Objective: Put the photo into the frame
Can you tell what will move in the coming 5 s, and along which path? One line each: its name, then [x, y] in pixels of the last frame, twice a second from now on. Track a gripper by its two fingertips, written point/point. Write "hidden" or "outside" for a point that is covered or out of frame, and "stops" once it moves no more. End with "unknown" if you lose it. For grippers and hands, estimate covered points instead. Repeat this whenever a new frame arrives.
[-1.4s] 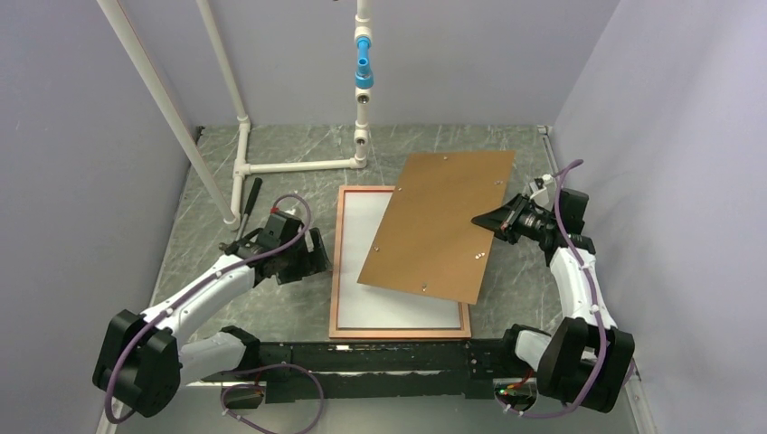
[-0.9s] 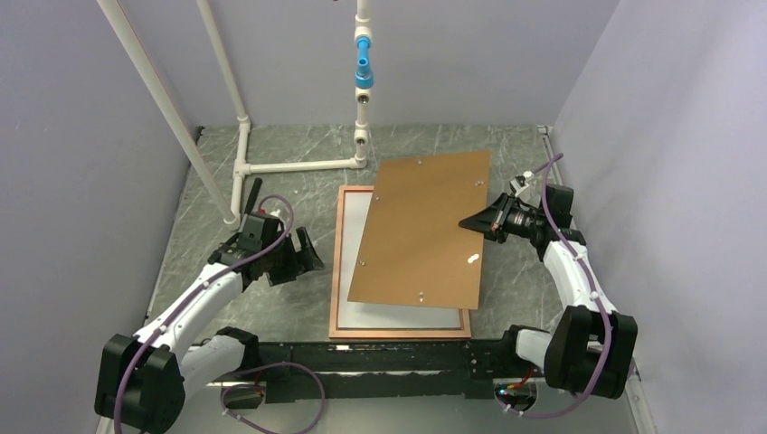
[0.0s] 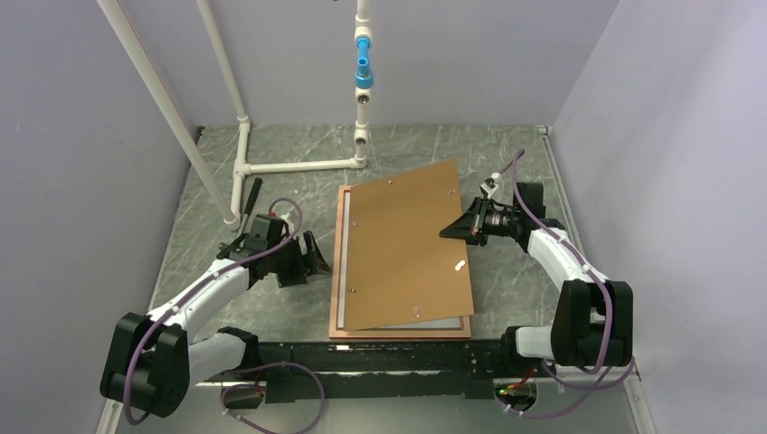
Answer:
brown backing board: [403, 245] [401, 246] [398, 247] [397, 248] [397, 247] [397, 248] [394, 250] [392, 255] stops
robot's left gripper: [307, 280]/[330, 271] [315, 283]/[337, 274] [319, 283]/[341, 275] [321, 282]/[343, 274] [322, 282]/[344, 274] [323, 281]/[345, 274] [327, 280]/[349, 274] [314, 281]/[341, 274] [306, 283]/[334, 276] [302, 285]/[331, 279] [298, 284]/[328, 278]
robot's right gripper: [440, 233]/[441, 233] [438, 233]/[438, 234] [434, 235]/[434, 236] [433, 235]/[433, 235] [434, 233]/[434, 234] [434, 238]/[434, 238] [429, 241]/[430, 242] [425, 251]/[431, 256] [418, 255]/[435, 263] [415, 257]/[439, 263] [418, 255]/[448, 260]

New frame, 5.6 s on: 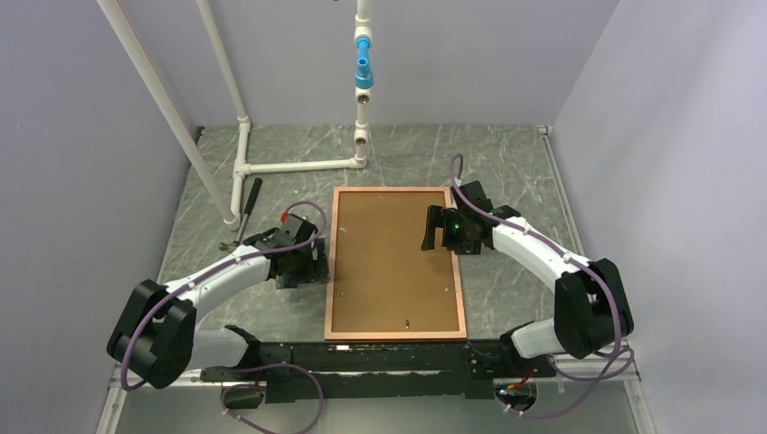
robot's left gripper: [297, 285]/[327, 279] [302, 283]/[331, 278] [317, 289]/[344, 287] [321, 292]/[348, 292] [324, 293]/[350, 294] [319, 294]/[348, 293] [315, 290]/[340, 288] stops
robot's right gripper: [424, 247]/[455, 251] [429, 245]/[460, 250] [439, 258]/[468, 267] [441, 266]/[464, 272] [447, 274]/[456, 275] stops

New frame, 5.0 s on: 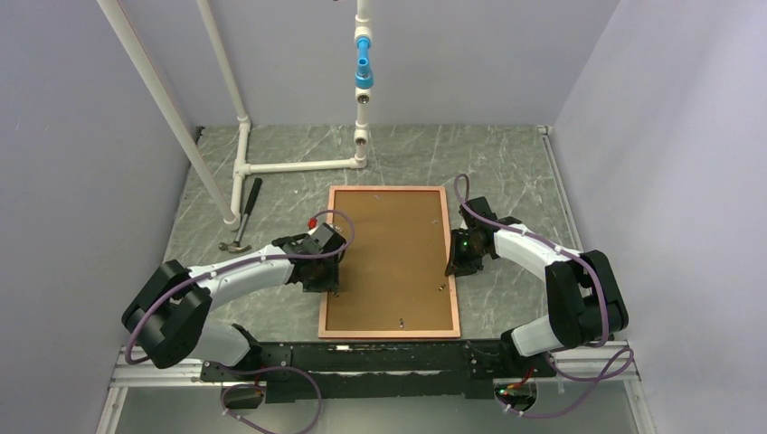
robot's left gripper: [321, 289]/[335, 289] [322, 289]/[328, 289] [312, 287]/[335, 287] [318, 290]/[339, 289] [323, 290]/[333, 290] [321, 292]/[337, 291] [323, 294]/[330, 294] [323, 294]/[330, 293] [303, 291]/[333, 286] [297, 296]/[328, 291] [297, 297]/[327, 292]
robot's right gripper: [447, 273]/[453, 274] [447, 273]/[453, 274] [447, 273]/[453, 274] [447, 273]/[452, 274] [447, 273]/[452, 274] [447, 273]/[452, 274] [447, 273]/[452, 274] [446, 273]/[452, 274] [433, 271]/[442, 272] [420, 273]/[442, 273] [423, 279]/[440, 279]

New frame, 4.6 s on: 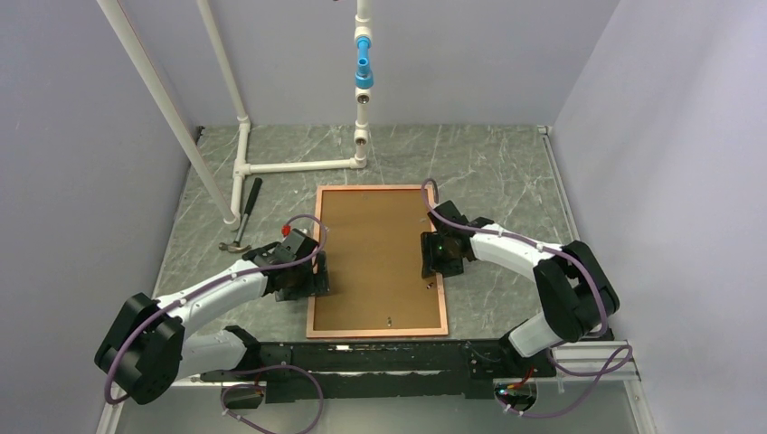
robot's left gripper: [297, 296]/[327, 292] [297, 297]/[327, 292] [297, 297]/[327, 292] [297, 297]/[327, 292] [297, 297]/[327, 292] [297, 297]/[327, 292] [297, 297]/[327, 292] [297, 297]/[327, 293] [302, 283]/[333, 278] [311, 280]/[340, 277] [311, 295]/[341, 292]
robot's right gripper: [424, 275]/[441, 275] [420, 282]/[442, 281] [425, 286]/[438, 286] [423, 290]/[444, 289] [423, 292]/[439, 291] [427, 292]/[439, 291] [436, 290]/[438, 290] [426, 285]/[448, 284] [419, 262]/[447, 267] [413, 262]/[439, 267] [415, 279]/[442, 283]

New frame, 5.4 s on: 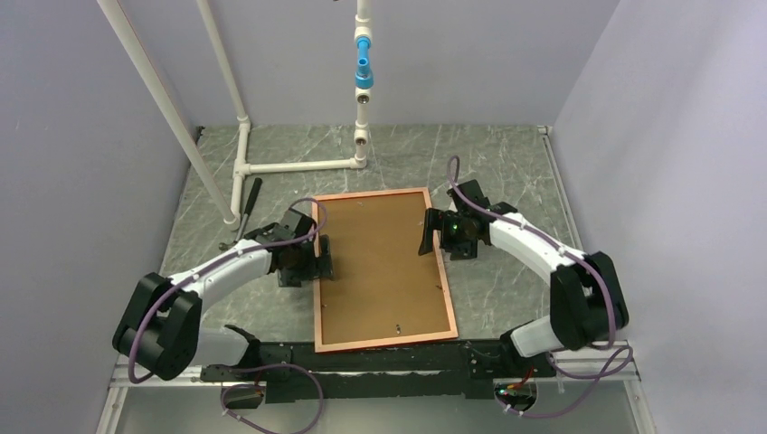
robot's left gripper: [302, 284]/[333, 278] [308, 245]/[335, 238] [311, 241]/[325, 238] [317, 238]/[318, 238] [299, 239]/[322, 232] [299, 259]/[323, 252] [300, 259]/[323, 252] [300, 259]/[323, 252] [300, 259]/[323, 252] [302, 259]/[326, 252] [314, 273]/[325, 272]
robot's right gripper: [420, 253]/[450, 257] [416, 256]/[444, 261] [415, 270]/[444, 275] [415, 270]/[443, 275] [418, 239]/[447, 246] [418, 219]/[443, 224] [415, 223]/[435, 223] [424, 224]/[434, 224] [428, 224]/[434, 224] [436, 243]/[441, 242] [441, 245]/[446, 246]

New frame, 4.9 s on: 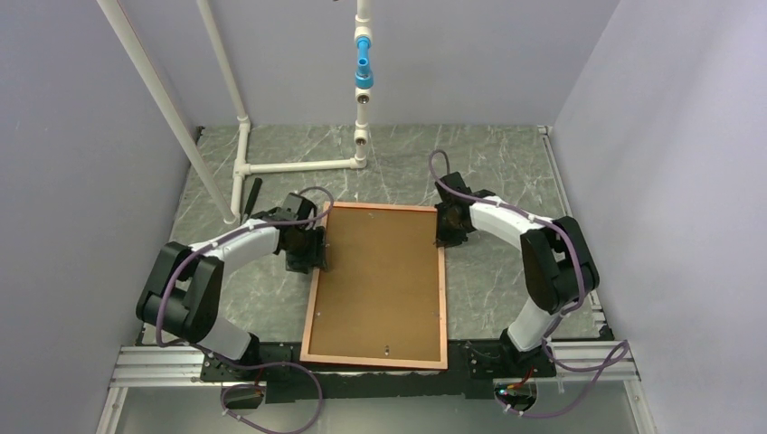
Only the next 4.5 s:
brown backing board: [379, 281] [386, 271] [390, 263] [391, 261] [391, 261] [391, 261] [400, 257] [395, 260] [390, 264] [386, 264]
wooden picture frame: [379, 281] [386, 271] [390, 263] [391, 261] [391, 261] [391, 261] [400, 257] [395, 260] [390, 264] [386, 264]
robot's left gripper: [308, 271]/[326, 269] [328, 257]/[329, 257] [339, 232]/[340, 233] [311, 228]/[344, 234] [299, 282]/[332, 280] [310, 316]/[340, 308] [325, 309]/[353, 298] [314, 285]/[343, 272] [303, 251]/[334, 244] [301, 245]/[334, 240]
robot's right gripper: [440, 245]/[445, 245] [451, 247]/[456, 248] [452, 270]/[455, 272] [434, 253]/[462, 260] [428, 212]/[458, 218] [435, 190]/[464, 197] [432, 199]/[458, 207] [447, 220]/[473, 229] [443, 256]/[472, 264] [437, 252]/[467, 262]

